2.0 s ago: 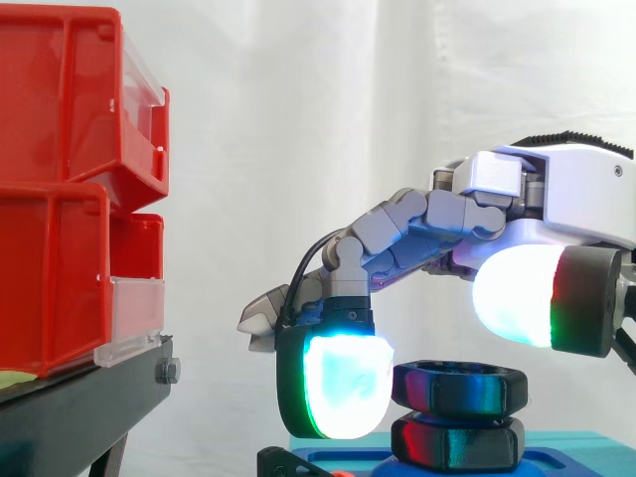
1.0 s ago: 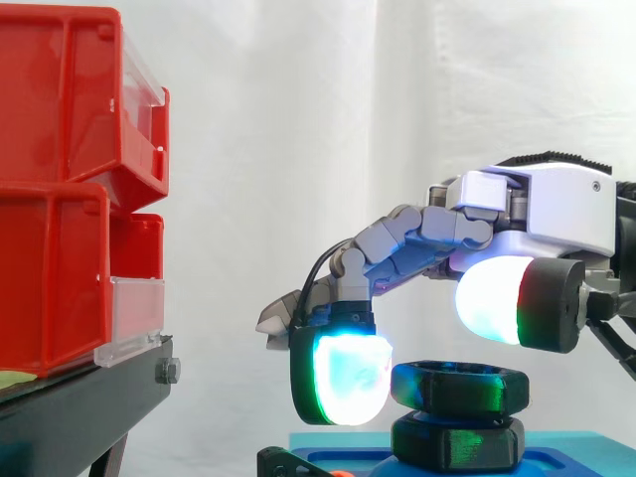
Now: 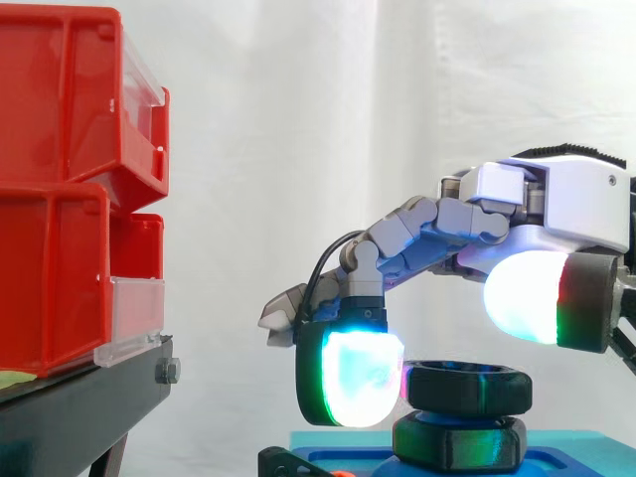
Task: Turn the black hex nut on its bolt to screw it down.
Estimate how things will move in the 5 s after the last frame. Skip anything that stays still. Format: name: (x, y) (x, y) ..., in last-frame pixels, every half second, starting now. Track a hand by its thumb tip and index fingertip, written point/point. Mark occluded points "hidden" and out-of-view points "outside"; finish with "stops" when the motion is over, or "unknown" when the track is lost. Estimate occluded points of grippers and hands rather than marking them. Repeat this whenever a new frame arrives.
five-fingered robot hand: (490, 295)/(369, 418) (479, 266)/(358, 393) (483, 264)/(357, 394) (478, 271)/(361, 395) (489, 276)/(372, 394) (493, 283)/(381, 393) (493, 279)/(386, 383) (481, 231)/(377, 338) (464, 198)/(356, 323) (460, 230)/(343, 366) (459, 256)/(340, 391)

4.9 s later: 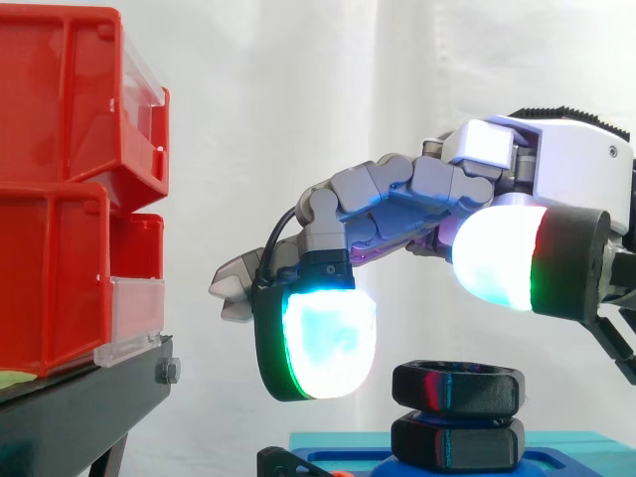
five-fingered robot hand: (458, 254)/(339, 389) (463, 266)/(344, 400) (474, 278)/(355, 406) (484, 283)/(366, 404) (487, 270)/(373, 379) (490, 256)/(380, 353) (479, 233)/(369, 331) (464, 230)/(344, 345) (475, 271)/(345, 393) (484, 305)/(354, 418) (490, 327)/(362, 437)

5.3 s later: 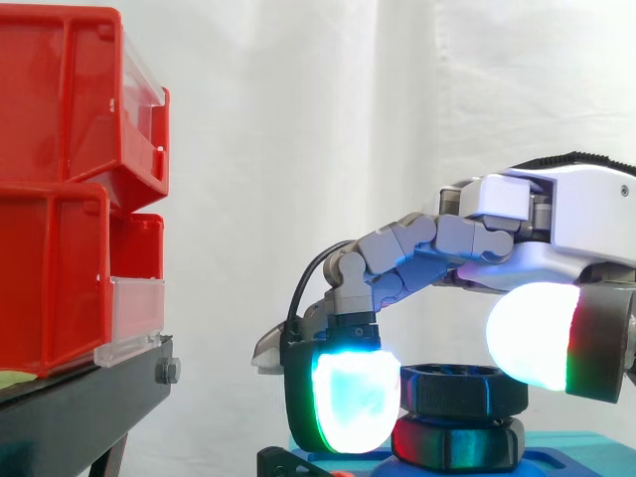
five-fingered robot hand: (492, 333)/(365, 444) (496, 333)/(370, 439) (489, 330)/(364, 430) (501, 333)/(370, 426) (499, 318)/(382, 408) (484, 229)/(363, 328) (479, 235)/(349, 353) (484, 275)/(354, 392) (486, 270)/(355, 388) (488, 300)/(356, 389) (497, 306)/(355, 389)

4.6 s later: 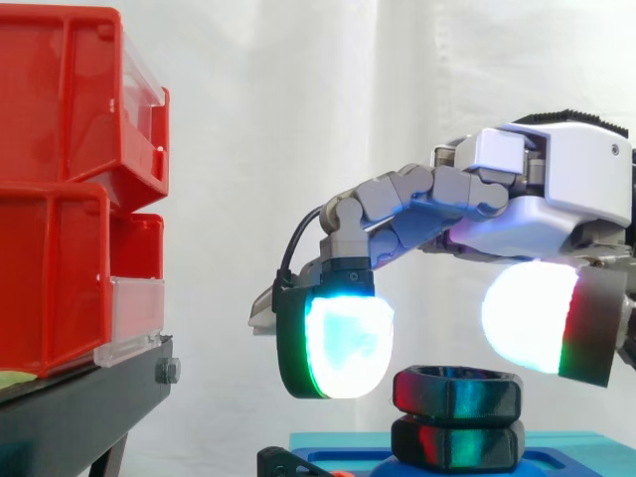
five-fingered robot hand: (489, 316)/(356, 390) (499, 303)/(355, 389) (504, 321)/(363, 403) (500, 313)/(366, 406) (506, 328)/(368, 409) (511, 342)/(370, 412) (516, 350)/(376, 413) (518, 334)/(399, 406) (500, 257)/(383, 341) (484, 223)/(350, 318) (470, 249)/(330, 352)

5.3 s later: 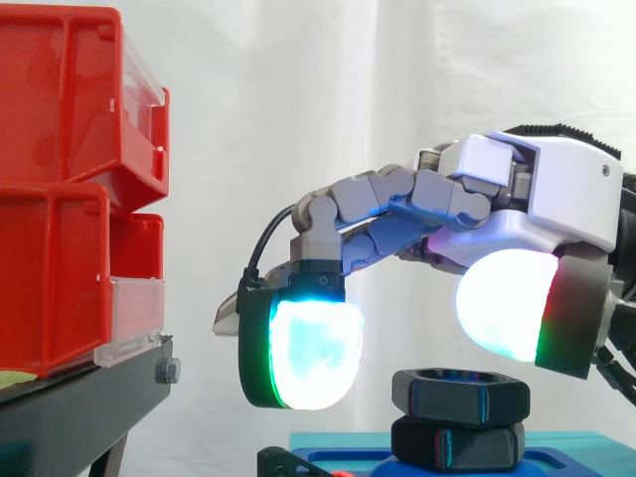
five-fingered robot hand: (463, 303)/(320, 400) (469, 314)/(327, 420) (482, 318)/(341, 419) (495, 324)/(359, 415) (503, 328)/(374, 410) (501, 307)/(382, 383) (487, 268)/(370, 349) (467, 249)/(338, 349) (466, 257)/(325, 374) (487, 301)/(339, 423) (490, 327)/(348, 432)

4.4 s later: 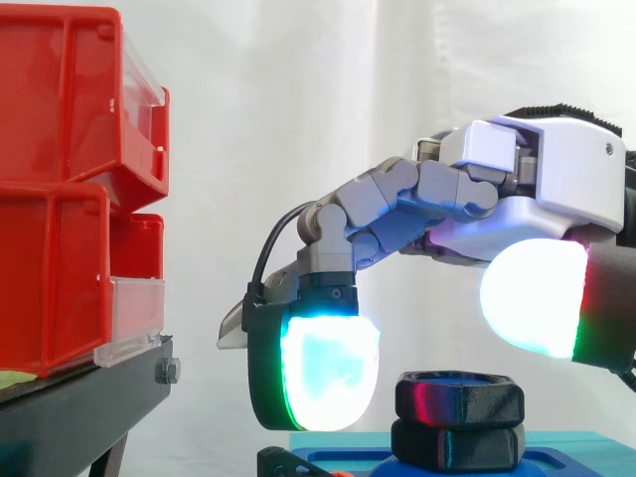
five-fingered robot hand: (487, 296)/(337, 421) (490, 322)/(346, 430) (492, 347)/(355, 439) (503, 363)/(362, 443) (520, 408)/(361, 437) (527, 440)/(361, 432) (541, 421)/(365, 429) (563, 385)/(370, 425) (557, 394)/(370, 418) (544, 415)/(368, 409) (531, 435)/(367, 401)

